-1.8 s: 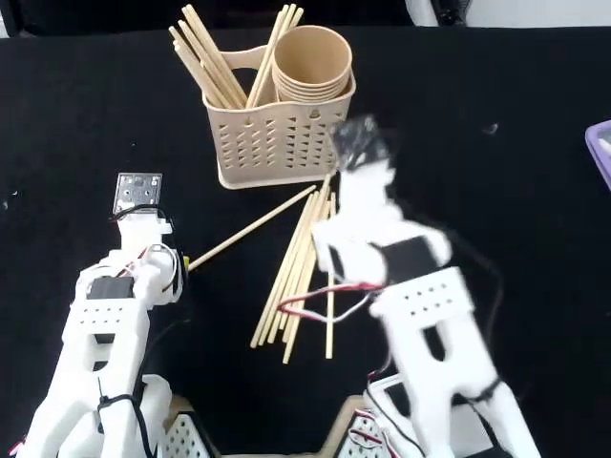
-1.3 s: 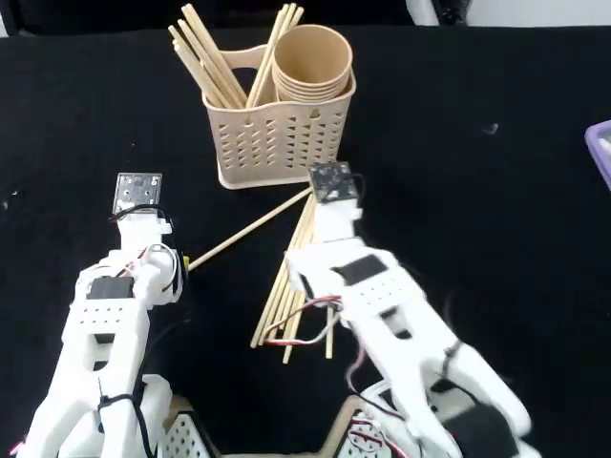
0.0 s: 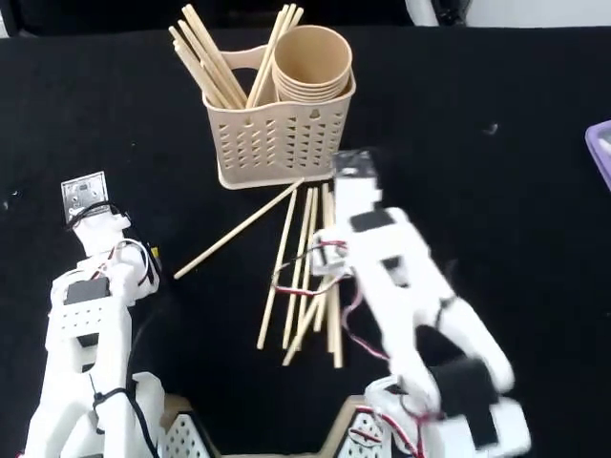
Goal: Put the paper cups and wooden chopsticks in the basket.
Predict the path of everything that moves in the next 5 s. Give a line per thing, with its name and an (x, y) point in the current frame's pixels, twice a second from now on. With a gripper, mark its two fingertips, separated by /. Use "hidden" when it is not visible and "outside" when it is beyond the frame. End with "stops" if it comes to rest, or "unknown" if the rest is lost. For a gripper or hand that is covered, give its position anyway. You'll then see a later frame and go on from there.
wooden chopstick: (336, 253) (374, 258) (384, 273) (387, 273) (387, 273) (371, 266) (358, 261) (356, 260) (354, 260) (350, 259) (348, 255)
wooden chopstick: (323, 289) (363, 288) (373, 291) (373, 289) (373, 289) (368, 294) (365, 291) (363, 290) stops
wooden chopstick: (328, 267) (368, 264) (371, 273) (371, 273) (371, 273) (370, 273) (369, 273) (369, 273) (365, 272) (358, 272) (358, 270)
wooden chopstick: (335, 280) (375, 277) (380, 284) stops
right gripper: (327, 274)/(342, 271) (365, 272)/(379, 271) (370, 274)/(389, 274) (370, 267)/(401, 267) (366, 261)/(401, 260) (363, 264)/(383, 263) (362, 262)/(383, 260) (350, 264)/(379, 260) (345, 266)/(372, 262) (347, 268)/(365, 264) (351, 266)/(366, 264)

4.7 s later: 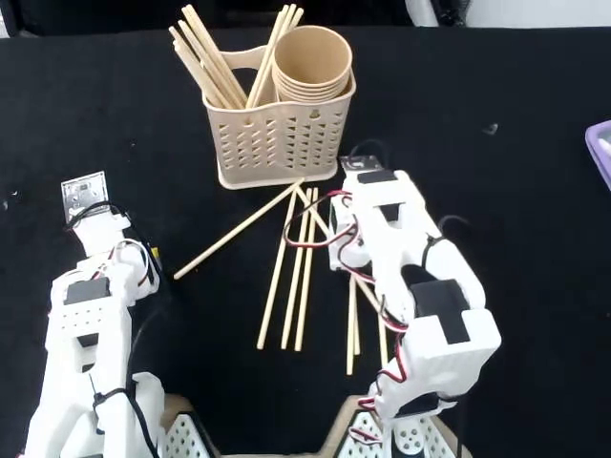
wooden chopstick: (345, 257) (349, 254) (341, 258) (336, 263) (340, 261) (343, 257) (323, 274) (310, 281) (305, 283) stops
wooden chopstick: (353, 272) (361, 269) (367, 274) (368, 276) (372, 275) (384, 269) (412, 221) (407, 112) (320, 34) (250, 38) (234, 71)
wooden chopstick: (378, 284) (379, 284) (379, 284) (379, 284) (379, 283) (390, 277) (418, 230) (412, 119) (324, 39) (255, 42) (240, 74)
right gripper: (347, 267)/(361, 264) (355, 266)/(369, 264) (360, 263)/(382, 260) (362, 259)/(388, 256) (366, 261)/(381, 260) (378, 255)/(392, 254) (409, 212)/(423, 212) (398, 114)/(415, 118) (312, 31)/(330, 35) (243, 19)/(261, 19) (230, 41)/(255, 36)

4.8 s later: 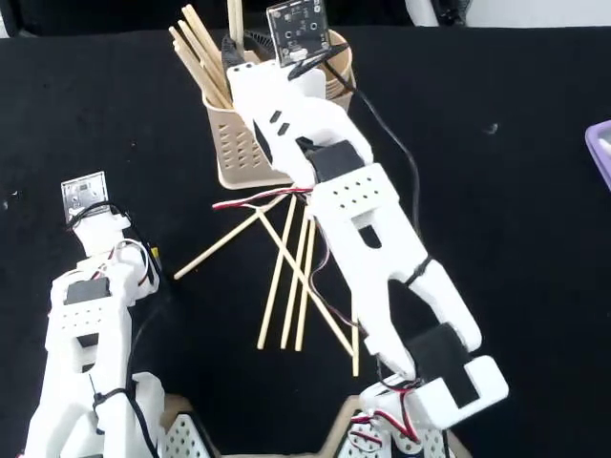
wooden chopstick: (305, 283) (305, 283) (305, 283) (305, 283) (305, 283) (305, 283) (293, 290) (285, 294) (305, 284) (336, 268) (362, 259)
wooden chopstick: (237, 65) (229, 80) (222, 94) stops
wooden chopstick: (243, 69) (235, 83) (227, 96) stops
right gripper: (227, 36)/(247, 33) (234, 48)/(265, 39) (240, 61)/(284, 46) (262, 144)/(302, 127) (288, 245)/(320, 227) (305, 308)/(330, 291) (308, 312)/(325, 300) (311, 318)/(321, 309) (327, 314)/(337, 306) (353, 302)/(363, 296) (372, 294)/(383, 289)

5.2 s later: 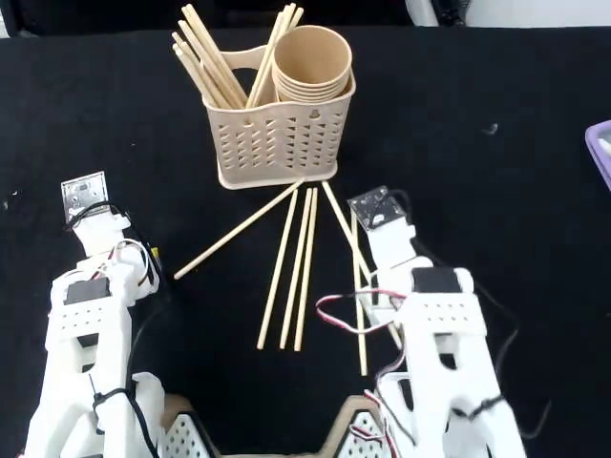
wooden chopstick: (362, 264) (368, 276) (368, 272) (372, 276) (376, 279) (361, 232) (333, 151) (306, 70) (262, 35) (242, 59) (227, 85)
wooden chopstick: (358, 289) (358, 289) (358, 289) (366, 287) (375, 285) (362, 236) (335, 155) (308, 74) (264, 38) (244, 62) (226, 92)
right gripper: (370, 297)/(382, 292) (367, 291)/(380, 285) (350, 282)/(380, 271) (357, 276)/(379, 268) (364, 271)/(378, 265) (350, 219)/(363, 216) (323, 138)/(339, 138) (296, 57)/(314, 60) (248, 6)/(268, 7) (229, 30)/(251, 27) (233, 10)/(275, 7)

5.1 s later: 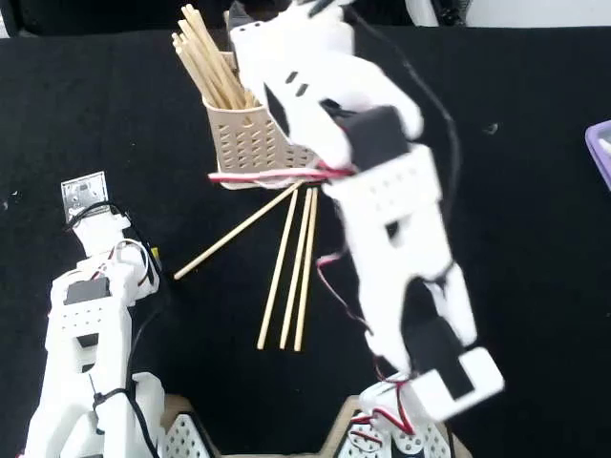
wooden chopstick: (240, 228) (240, 228) (240, 228) (240, 228) (240, 228) (240, 228) (240, 228) (240, 228) (237, 224) (253, 230) (260, 233)
wooden chopstick: (297, 268) (297, 268) (297, 268) (297, 268) (289, 276) (289, 276) (289, 276) (294, 273) (311, 259) (369, 218) (355, 121)
wooden chopstick: (306, 269) (306, 269) (306, 269) (306, 269) (296, 284) (299, 288) (299, 288) (306, 289) (323, 276) (374, 239) (356, 140)
right gripper: (235, 3)/(282, 0) (282, 132)/(321, 122) (286, 222)/(320, 212) (282, 256)/(311, 247) (280, 260)/(296, 254) (283, 256)/(305, 247) (271, 271)/(300, 258) (283, 262)/(296, 255) (305, 257)/(318, 251) (361, 219)/(375, 216) (346, 130)/(363, 127)

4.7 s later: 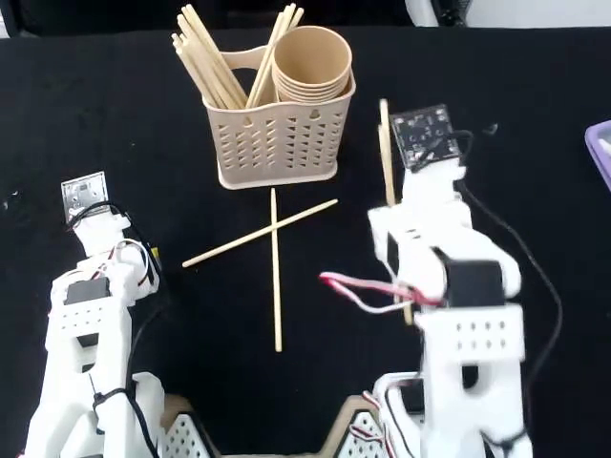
wooden chopstick: (391, 201) (331, 67) (262, 33) (239, 43) (225, 84) stops
wooden chopstick: (394, 224) (331, 84) (264, 43) (241, 52) (223, 90) stops
left gripper: (136, 278)/(155, 271) (136, 278)/(155, 271) (136, 278)/(155, 271) (136, 278)/(155, 271) (136, 278)/(155, 271) (135, 276)/(154, 270) (134, 274)/(153, 268) (151, 270)/(179, 270) (196, 261)/(246, 279) (230, 253)/(268, 272) (258, 245)/(287, 263)
right gripper: (384, 204)/(398, 202) (321, 80)/(339, 77) (244, 0)/(264, 0) (220, 0)/(241, 0) (210, 3)/(256, 0) (284, 105)/(321, 104) (358, 208)/(386, 208) (402, 269)/(421, 268) (398, 269)/(412, 264) stops

